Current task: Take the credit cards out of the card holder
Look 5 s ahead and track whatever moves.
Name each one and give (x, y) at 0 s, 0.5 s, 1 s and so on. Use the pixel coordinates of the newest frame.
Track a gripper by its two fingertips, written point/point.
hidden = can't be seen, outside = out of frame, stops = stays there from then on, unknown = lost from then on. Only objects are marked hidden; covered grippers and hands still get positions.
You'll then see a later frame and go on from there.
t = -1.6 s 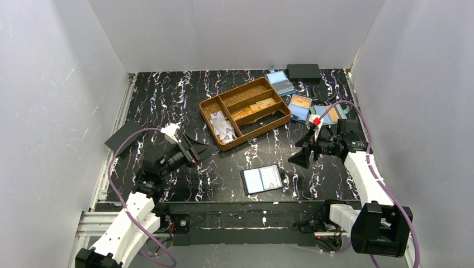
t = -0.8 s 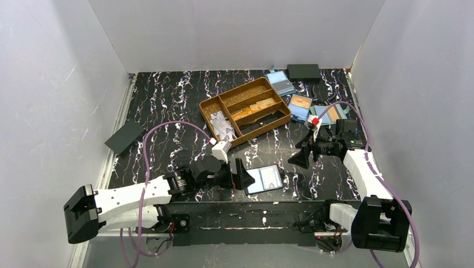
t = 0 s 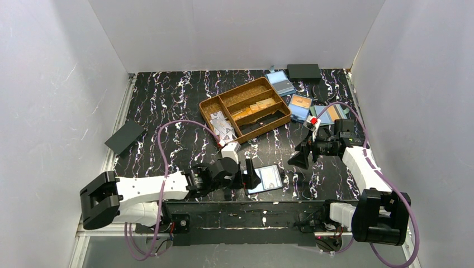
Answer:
robot's left gripper: (242, 178)/(260, 180) (253, 179)/(261, 180) (258, 179)/(262, 179) (261, 180)/(265, 180) (262, 179)/(267, 179) (263, 179)/(269, 179) (264, 179)/(274, 178) stops
robot's right gripper: (288, 161)/(295, 149) (279, 160)/(280, 158) (272, 164)/(273, 163) (271, 165)/(273, 164) (272, 168)/(275, 168) (270, 169)/(273, 169) (267, 169)/(270, 170) (270, 165)/(274, 164) (271, 167)/(275, 167) (269, 166)/(273, 167) (267, 164)/(271, 165)

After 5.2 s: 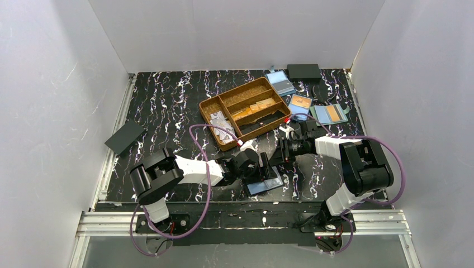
black card holder with clear sleeves: (263, 180) (263, 180) (263, 180) (261, 180) (255, 180) (251, 181) (251, 181) (251, 180) (252, 180) (254, 177) (258, 172)
robot's left gripper: (264, 178)/(276, 176) (263, 178)/(276, 176) (263, 181)/(273, 179) (257, 183)/(265, 181) (249, 183)/(257, 181) (246, 183)/(254, 181) (239, 182)/(248, 178) (242, 179)/(242, 179) (243, 179)/(243, 179) (252, 174)/(252, 174) (256, 168)/(256, 168)
robot's right gripper: (267, 164)/(270, 164) (263, 168)/(265, 169) (261, 169)/(263, 170) (261, 171)/(264, 172) (264, 172)/(267, 170) (264, 178)/(265, 177) (263, 178)/(265, 177) (263, 177)/(265, 177) (263, 174)/(265, 172) (264, 175)/(266, 172) (265, 167)/(267, 167)

